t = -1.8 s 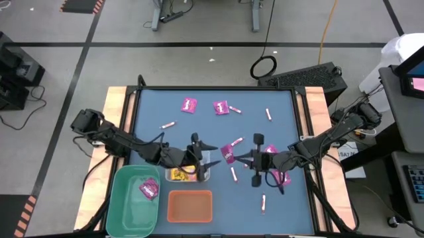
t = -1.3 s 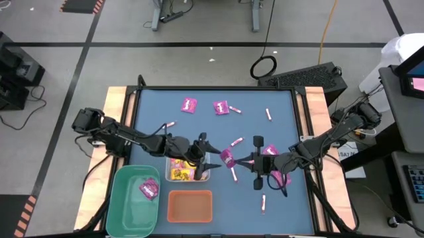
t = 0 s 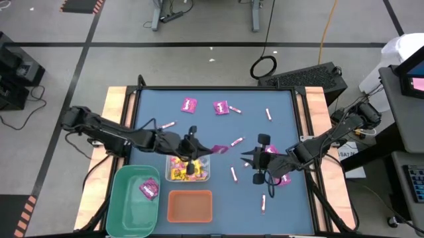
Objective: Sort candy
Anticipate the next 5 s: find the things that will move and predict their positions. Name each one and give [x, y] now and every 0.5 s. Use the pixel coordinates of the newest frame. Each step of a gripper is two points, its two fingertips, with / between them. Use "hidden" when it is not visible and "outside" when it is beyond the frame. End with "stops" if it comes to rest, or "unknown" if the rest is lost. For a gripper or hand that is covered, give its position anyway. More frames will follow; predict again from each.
pink candy packet: [220, 149] [216, 159] [216, 156] [213, 140] [212, 149] [206, 162] [178, 179] [160, 191] [149, 199] [138, 207] [137, 206]
robot's left gripper: [213, 153]/[213, 153] [208, 155]/[208, 155] [208, 153]/[208, 153] [204, 144]/[204, 144] [205, 153]/[205, 153] [198, 166]/[198, 166] [172, 183]/[172, 183] [146, 197]/[146, 197] [135, 192]/[135, 193] [135, 184]/[137, 188] [155, 185]/[156, 188]
robot's right gripper: [241, 158]/[242, 154] [245, 157]/[245, 154] [244, 158]/[245, 155] [244, 158]/[244, 155] [242, 158]/[243, 155] [242, 158]/[243, 155] [242, 158]/[243, 155] [242, 158]/[243, 155] [242, 158]/[243, 155] [242, 158]/[242, 155] [254, 165]/[255, 161]

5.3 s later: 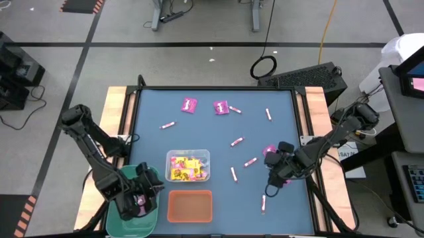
pink candy packet: [271, 153] [271, 153] [271, 153] [272, 154] [269, 157] [264, 160] [254, 162] [243, 166] [240, 167] [239, 163] [225, 162]
robot's left gripper: [164, 184]/[165, 187] [180, 176]/[180, 180] [186, 160]/[187, 164] [191, 160]/[192, 164] [205, 166]/[205, 170] [210, 160]/[210, 165] [220, 160]/[221, 167] [230, 157]/[231, 168] [234, 162]/[234, 167] [232, 165]/[232, 166] [219, 164]/[219, 164]
robot's right gripper: [270, 169]/[273, 161] [272, 167]/[275, 159] [272, 166]/[274, 159] [273, 164]/[274, 160] [271, 164]/[271, 164] [267, 162]/[267, 162] [259, 162]/[259, 162] [250, 167]/[250, 167] [248, 168]/[248, 168] [250, 166]/[250, 163] [253, 166]/[254, 160]

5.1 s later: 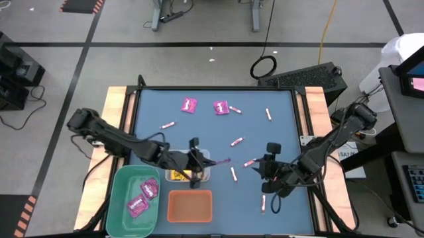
pink candy packet: [222, 162] [204, 163] [201, 162] [198, 163] [197, 163] [199, 159] [199, 157] [189, 145] hidden [151, 186] [148, 188]
robot's left gripper: [214, 163]/[214, 163] [197, 165]/[197, 165] [193, 162]/[193, 163] [192, 162]/[192, 163] [192, 160]/[192, 161] [193, 160]/[193, 160] [193, 160]/[193, 160] [182, 143]/[182, 143] [169, 161]/[169, 161] [160, 179]/[160, 180] [149, 190]/[149, 191]
robot's right gripper: [253, 167]/[254, 161] [250, 168]/[251, 162] [249, 168]/[250, 163] [249, 168]/[250, 163] [249, 168]/[250, 163] [249, 168]/[250, 162] [249, 167]/[250, 162] [247, 161]/[248, 155] stops

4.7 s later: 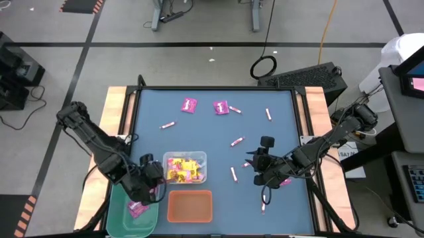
pink candy packet: [221, 107] [221, 107] [221, 107] [221, 107] [221, 107] [221, 107] [221, 107] [221, 106] [222, 110] [224, 120] [228, 127]
robot's left gripper: [163, 182]/[163, 182] [144, 188]/[144, 189] [143, 184]/[145, 190] [175, 185]/[175, 193] [200, 142]/[202, 149] [198, 126]/[201, 132] [197, 126]/[199, 132] [197, 121]/[200, 127] [198, 123]/[201, 130] [201, 130]/[202, 136] [210, 130]/[212, 136]
robot's right gripper: [246, 159]/[247, 153] [246, 161]/[247, 155] [244, 161]/[245, 156] [241, 151]/[243, 146] [239, 130]/[241, 126] [227, 119]/[229, 115] [226, 113]/[227, 107] [227, 113]/[228, 110] [228, 113]/[228, 113] [227, 123]/[227, 123] [234, 122]/[234, 122]

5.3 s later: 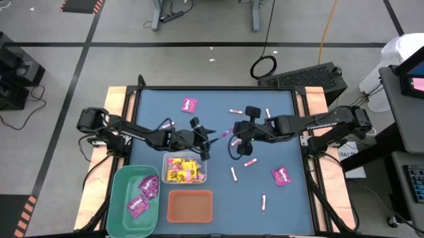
pink candy packet: [227, 132] [229, 138] [228, 138] [227, 139] [224, 143] [221, 149] [215, 151] [212, 154] [209, 147] [191, 157] [160, 185]
robot's left gripper: [216, 132]/[218, 139] [221, 140]/[222, 151] [221, 138]/[223, 150] [222, 142]/[222, 145] [222, 144]/[222, 144] [218, 147]/[218, 147] [212, 148]/[212, 148] [210, 151]/[210, 151] [208, 141]/[208, 141] [192, 149]/[192, 149] [162, 179]/[162, 179]
robot's right gripper: [235, 128]/[235, 128] [235, 133]/[235, 133] [235, 134]/[235, 134] [235, 134]/[235, 134] [237, 139]/[237, 138] [250, 150]/[251, 145] [251, 154]/[252, 150] [249, 153]/[250, 149] [248, 154]/[249, 149] stops

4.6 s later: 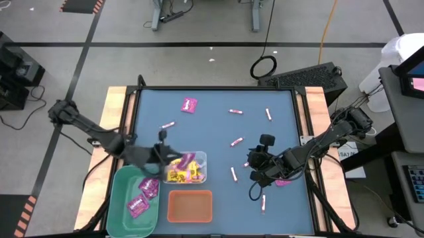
pink candy packet: [137, 206] [137, 206] [139, 203] [140, 201] [142, 199] stops
pink candy packet: [186, 161] [153, 191] [148, 197] [142, 204] [137, 210] stops
pink candy packet: [281, 176] [281, 176] [281, 176] [281, 176] [281, 176] [281, 176] [281, 176] [281, 175] [280, 176] [265, 178] [242, 178]
robot's left gripper: [185, 155]/[185, 155] [155, 185]/[155, 185] [145, 190]/[145, 191] [144, 188]/[144, 193] [153, 196]/[150, 203] [189, 174]/[188, 182] [205, 164]/[205, 171] [212, 165]/[212, 172] [212, 167]/[212, 174] [215, 173]/[214, 180] [216, 178]/[214, 185]
robot's right gripper: [248, 154]/[249, 149] [244, 157]/[246, 153] [237, 174]/[238, 169] [241, 185]/[242, 180] [251, 184]/[253, 179] [271, 190]/[274, 181] [278, 189]/[281, 181] [279, 187]/[282, 179] [282, 184]/[282, 183] [265, 186]/[265, 186] [245, 175]/[245, 175]

